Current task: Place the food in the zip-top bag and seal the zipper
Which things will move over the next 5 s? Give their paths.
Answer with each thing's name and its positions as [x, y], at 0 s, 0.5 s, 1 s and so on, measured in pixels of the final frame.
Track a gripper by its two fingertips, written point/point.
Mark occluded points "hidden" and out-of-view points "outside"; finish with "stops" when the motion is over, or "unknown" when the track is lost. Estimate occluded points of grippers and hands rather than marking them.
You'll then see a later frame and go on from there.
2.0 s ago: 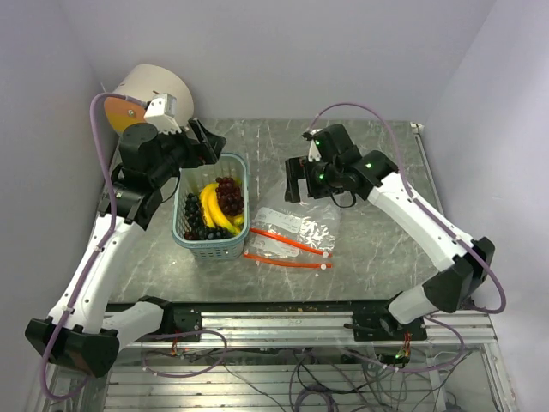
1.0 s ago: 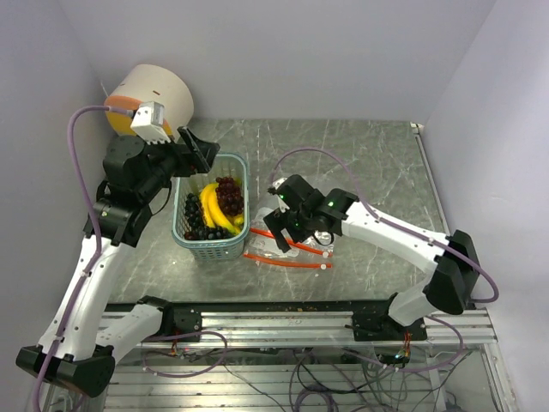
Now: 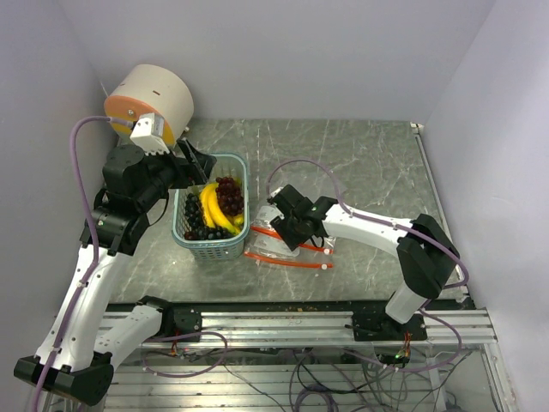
clear zip-top bag with orange zipper: [301, 208] [306, 193] [306, 193] [309, 191] [314, 186] [314, 185] [314, 185] [320, 182] [323, 175] [310, 175] [303, 177]
robot's left gripper: [188, 160]/[214, 157] [189, 160]/[215, 158] [195, 158]/[221, 156] [195, 158]/[221, 157] [195, 159]/[221, 157] [198, 159]/[224, 158] [197, 164]/[223, 162] [197, 164]/[223, 163] [198, 166]/[224, 165] [232, 158]/[248, 155] [264, 157]/[280, 155]
robot's right gripper: [291, 243]/[304, 232] [297, 220]/[298, 220] [288, 210]/[306, 201] [290, 231]/[309, 215] [307, 219]/[308, 218] [286, 197]/[309, 183] [291, 217]/[310, 198] [302, 211]/[313, 202] [306, 191]/[307, 190] [287, 170]/[288, 170] [276, 173]/[277, 172]

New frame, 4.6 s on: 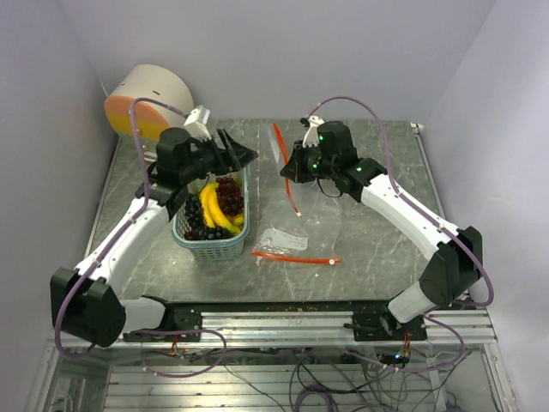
clear zip-top bag with orange zipper: [306, 176] [302, 177] [297, 178] [299, 178] [290, 177] [283, 177] [280, 177] [278, 178] [277, 178] [275, 176] [272, 174]
robot's left gripper: [243, 157]/[258, 154] [265, 158]/[281, 155] [269, 151]/[280, 149] [278, 150]/[278, 150] stops
robot's right gripper: [282, 172]/[283, 172] [275, 172]/[277, 172] [272, 171]/[273, 171] [275, 174]/[276, 173] [277, 171]/[282, 169] [276, 167]/[288, 162] [275, 187]/[284, 183] [275, 194]/[285, 191] [272, 188]/[284, 184] [277, 179]/[290, 176] [281, 175]/[295, 172]

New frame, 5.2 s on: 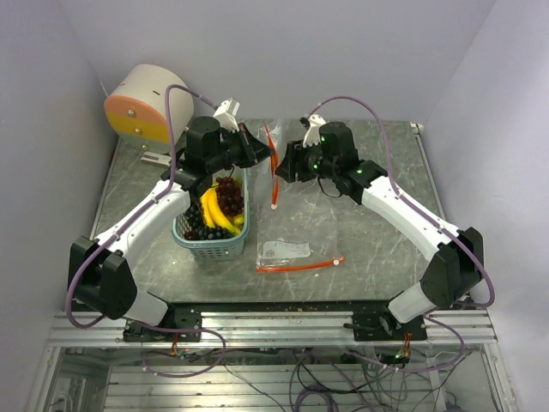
clear zip-top bag with orange zipper: [271, 173] [270, 173] [269, 174] [269, 176] [270, 175] [269, 173] [273, 173] [281, 168] [285, 163] [288, 159] [288, 157]
robot's left gripper: [274, 151]/[274, 151] [274, 151]/[274, 151] [272, 152]/[272, 152] [272, 153]/[272, 153] [272, 152]/[272, 152] [271, 151]/[271, 151] [268, 151]/[268, 151] [245, 142]/[245, 142] [260, 151]/[272, 147] [271, 148]/[282, 142] [272, 148]/[284, 141]
robot's right gripper: [277, 171]/[290, 167] [276, 161]/[288, 158] [272, 167]/[286, 163] [274, 168]/[291, 164] [271, 173]/[286, 169] [265, 163]/[276, 161] [279, 162]/[280, 161] [300, 147]/[302, 147] [293, 137]/[294, 137] [290, 138]/[292, 138] [288, 138]/[290, 138]

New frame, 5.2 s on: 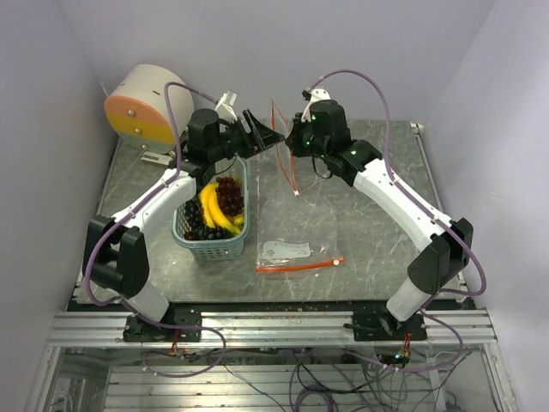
clear zip-top bag with orange zipper: [287, 157] [292, 157] [282, 160] [282, 158] [275, 155] [274, 152] [276, 147] [272, 138] [225, 122] [168, 119] [162, 129]
robot's left gripper: [274, 145]/[285, 139] [272, 153]/[283, 148] [268, 150]/[268, 150] [261, 144]/[261, 144] [268, 141]/[268, 141] [259, 133]/[259, 133] [238, 130]/[238, 130] [243, 126]/[243, 126] [210, 110]/[210, 110] [134, 110]/[134, 110] [126, 132]/[126, 132]
robot's right gripper: [287, 141]/[289, 141] [287, 140]/[289, 140] [307, 143]/[308, 143] [315, 137]/[322, 137] [289, 140]/[303, 140] [311, 139]/[325, 140] [290, 132]/[309, 130] [280, 103]/[304, 100] [274, 104]/[297, 99] [236, 156]/[255, 148] [218, 189]/[234, 182]

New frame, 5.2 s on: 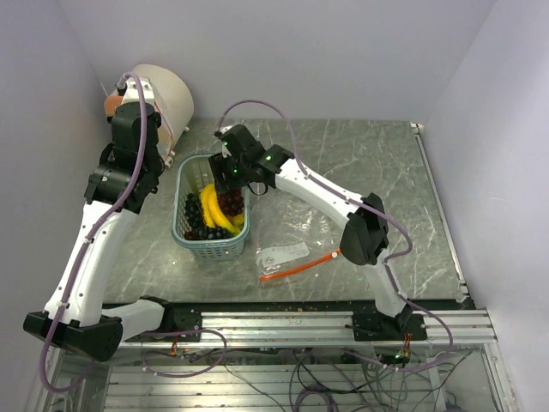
clear zip-top bag with orange zipper: [160, 134] [161, 135] [162, 135] [176, 146] [200, 166] [215, 174] [220, 173] [220, 173] [219, 173] [217, 176] [214, 178]
clear zip-top bag with orange zipper: [293, 234] [299, 234] [306, 234] [311, 233] stops
light blue plastic basket: [211, 207] [230, 193] [252, 177] [269, 169] [274, 169] stops
yellow banana bunch: [220, 209] [239, 195] [261, 179] [277, 171] [282, 171] stops
red grape bunch: [229, 197] [250, 185] [275, 173] [285, 157] [270, 140] [253, 121] [234, 110] [229, 141] [223, 154] [214, 180] [210, 195]
black grape bunch: [194, 212] [215, 194] [239, 174] [256, 164] stops
dark purple grape bunch: [208, 234] [222, 216] [238, 196] [251, 184] stops
robot's left gripper: [123, 132]/[123, 132] [123, 133]/[123, 133] [127, 132]/[127, 132] [159, 135]/[159, 135] [189, 155]/[189, 155] [207, 165]/[207, 165] [215, 161]/[215, 161] [213, 158]/[213, 158] [214, 157]/[214, 157] [213, 153]/[213, 153] [208, 162]/[208, 162]
robot's right gripper: [218, 189]/[235, 182] [227, 185]/[229, 184] [270, 154]/[272, 154] [300, 145]/[302, 145] [268, 126]/[269, 125] [257, 104]/[259, 104] [234, 96]/[235, 96] [223, 134]/[224, 134] [227, 140]/[229, 139] [224, 161]/[235, 157] [236, 140]/[260, 136]

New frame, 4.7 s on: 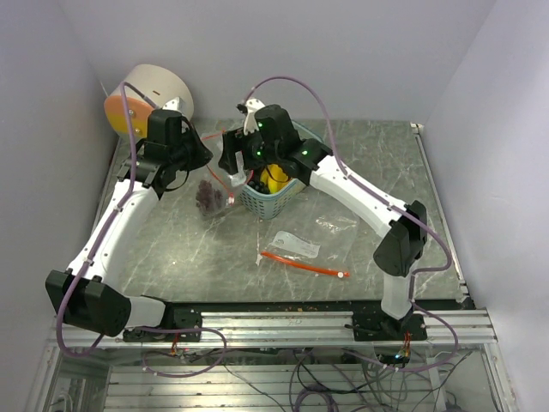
black grape bunch: [259, 164] [259, 164] [259, 164] [261, 158] [257, 130] [227, 159] [215, 177] [215, 188] [215, 198] stops
robot's left gripper: [213, 154]/[213, 154] [199, 165]/[199, 165] [197, 166]/[197, 166] [197, 166]/[197, 166] [201, 170]/[201, 170] [206, 170]/[206, 170] [206, 168]/[206, 168] stops
robot's right gripper: [220, 163]/[244, 154] [257, 133]/[280, 134] [254, 163]/[272, 162] [268, 161]/[270, 161] [262, 117]/[263, 117] [230, 145]/[231, 144] [222, 170]/[223, 169] [219, 172]/[244, 161] [257, 163]/[278, 163] [248, 195]/[265, 192] [258, 183]/[260, 183]

